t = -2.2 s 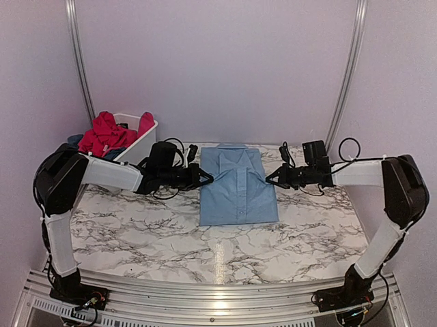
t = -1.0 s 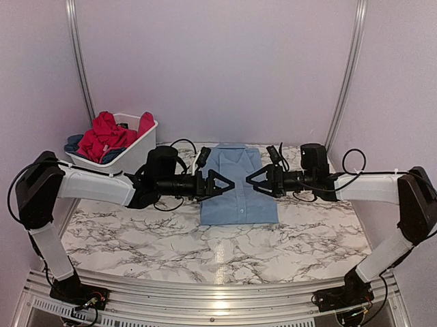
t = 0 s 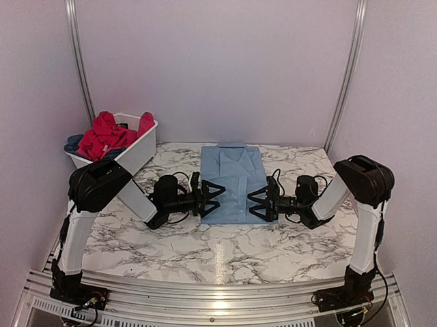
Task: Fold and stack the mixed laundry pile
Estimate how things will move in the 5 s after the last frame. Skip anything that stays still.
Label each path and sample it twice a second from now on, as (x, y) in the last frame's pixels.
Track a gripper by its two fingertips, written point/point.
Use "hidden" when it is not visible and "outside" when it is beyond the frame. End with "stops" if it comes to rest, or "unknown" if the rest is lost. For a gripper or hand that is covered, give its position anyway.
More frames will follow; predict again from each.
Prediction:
light blue button-up shirt: (237, 187) (237, 187) (237, 187) (231, 193) (225, 200) stops
robot's left gripper: (218, 205)/(224, 191) (226, 184)/(232, 170) (227, 196)/(235, 182) (207, 207)/(217, 192) (177, 203)/(191, 193) (153, 215)/(173, 230) (167, 222)/(177, 241) (178, 228)/(183, 242) (184, 231)/(184, 233) (189, 232)/(189, 232) (188, 215)/(188, 215)
robot's right gripper: (249, 196)/(251, 210) (249, 165)/(250, 176) (243, 182)/(246, 195) (232, 199)/(237, 208) (249, 183)/(257, 188) (248, 239)/(263, 227) (246, 253)/(260, 238) (249, 247)/(265, 235) (257, 242)/(258, 241) (260, 236)/(260, 236) (261, 211)/(261, 211)

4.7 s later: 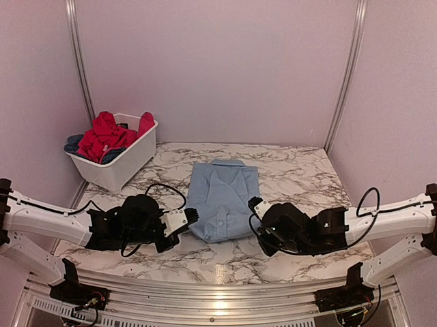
light blue button-up shirt: (223, 200) (227, 196) (228, 193) (228, 193) (220, 210) (215, 220) (215, 220) (215, 220) (214, 220) (214, 216) (214, 215)
robot's left gripper: (187, 229)/(187, 229) (188, 200)/(188, 200) (193, 177)/(193, 177) (199, 188)/(199, 188) (178, 207)/(185, 213) (202, 179)/(208, 196) (216, 200)/(217, 213) (218, 209)/(219, 217) (218, 208)/(218, 208) (218, 191)/(218, 191) (218, 192)/(218, 192)
robot's right gripper: (260, 230)/(260, 230) (269, 199)/(269, 199) (266, 180)/(266, 180) (256, 189)/(256, 189) (247, 220)/(254, 217) (242, 162)/(247, 161) (222, 181)/(225, 181) (220, 192)/(222, 192) (220, 192)/(222, 192) (220, 194)/(221, 194) (224, 178)/(226, 178)

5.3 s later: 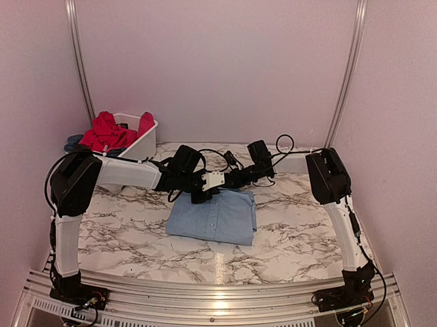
light blue button-up shirt: (214, 215) (213, 212) (213, 210) (213, 208) (213, 208) (212, 210) (209, 213) (205, 213) stops
robot's left gripper: (218, 192)/(218, 192) (221, 185)/(221, 185) (216, 177)/(219, 195) (186, 126)/(208, 143) (192, 198)/(207, 196) (200, 217)/(208, 203) (185, 218)/(192, 203) (197, 186)/(206, 176) (181, 191)/(193, 182) (193, 195)/(211, 207) (220, 226)/(225, 240)
robot's right gripper: (222, 186)/(223, 186) (222, 187)/(222, 187) (241, 158)/(246, 159) (243, 142)/(254, 145) (210, 198)/(219, 204) (215, 213)/(221, 227) (232, 210)/(237, 224) (212, 182)/(220, 191) (229, 183)/(238, 193) (248, 195)/(259, 200) (255, 214)/(265, 221)

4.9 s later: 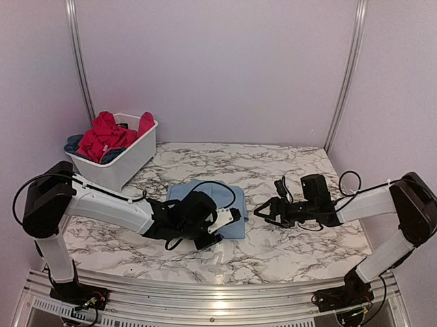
light blue button-up shirt: (206, 211) (206, 211) (206, 210) (205, 209) (205, 209) (206, 210) (207, 209) (234, 200) (299, 172) (314, 175) (299, 180)
robot's left gripper: (216, 224)/(222, 238) (233, 238)/(234, 245) (232, 237)/(232, 238) (240, 227)/(242, 240) (243, 233)/(243, 233) (246, 223)/(246, 223) (246, 224)/(246, 225) (224, 184)/(240, 211) (202, 181)/(222, 205) (192, 181)/(213, 204) (191, 180)/(212, 202)
robot's right gripper: (255, 212)/(265, 219) (255, 216)/(264, 226) (254, 215)/(263, 225) (255, 213)/(263, 224) (254, 213)/(262, 225) (242, 208)/(248, 223) (235, 206)/(236, 212) (256, 187)/(256, 187) (303, 153)/(303, 153) (305, 156)/(305, 156) (328, 154)/(328, 154)

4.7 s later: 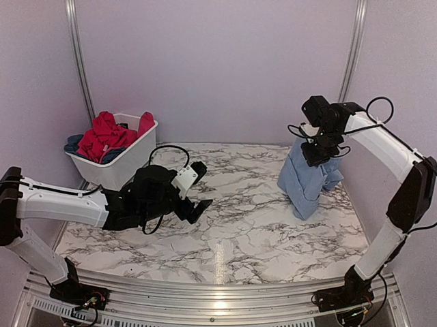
light blue button-up shirt: (308, 176) (294, 183) (273, 191) (259, 196) (256, 197) (247, 199) (240, 200) (242, 200) (244, 200) (244, 200) (257, 190)
robot's left gripper: (190, 179)/(211, 202) (189, 183)/(209, 206) (174, 182)/(196, 202) (176, 177)/(198, 191) (232, 187)/(248, 193) (216, 203)/(230, 205) (206, 202)/(225, 204) (205, 203)/(224, 205) (205, 201)/(224, 203) (194, 173)/(216, 176) (184, 177)/(207, 180)
robot's right gripper: (313, 163)/(313, 163) (305, 160)/(305, 160) (231, 209)/(238, 201) (257, 165)/(274, 162) (278, 200)/(286, 201) (277, 213)/(288, 214) (273, 209)/(284, 210) (268, 224)/(272, 225) (277, 201)/(279, 202) (255, 186)/(268, 184) (243, 206)/(257, 203)

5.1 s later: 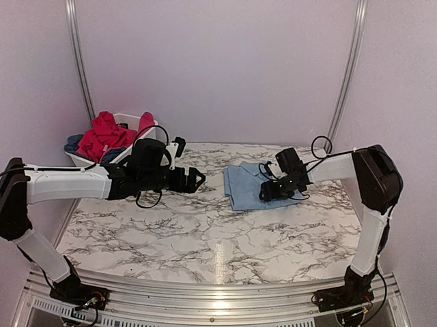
light blue button-up shirt: (262, 187) (304, 177) (305, 177) (304, 173) (302, 167) stops
red T-shirt: (106, 135) (106, 135) (106, 135) (106, 135) (106, 135) (106, 135) (106, 139) (114, 131) (172, 143) (230, 162) (206, 191)
robot's left gripper: (182, 176)/(205, 179) (181, 174)/(204, 178) (181, 174)/(204, 178) (180, 173)/(203, 177) (160, 156)/(183, 156) (101, 117)/(124, 109) (114, 136)/(123, 134) (126, 97)/(126, 97) (176, 22)/(176, 22) (187, 67)/(187, 67) (212, 131)/(212, 131)
robot's right gripper: (261, 197)/(275, 195) (303, 188)/(318, 186) (290, 194)/(307, 193) (298, 198)/(314, 198) (296, 185)/(312, 184) (290, 157)/(311, 156) (302, 147)/(321, 151) (289, 152)/(306, 154) (274, 143)/(289, 141) (278, 143)/(292, 141) (268, 157)/(281, 151)

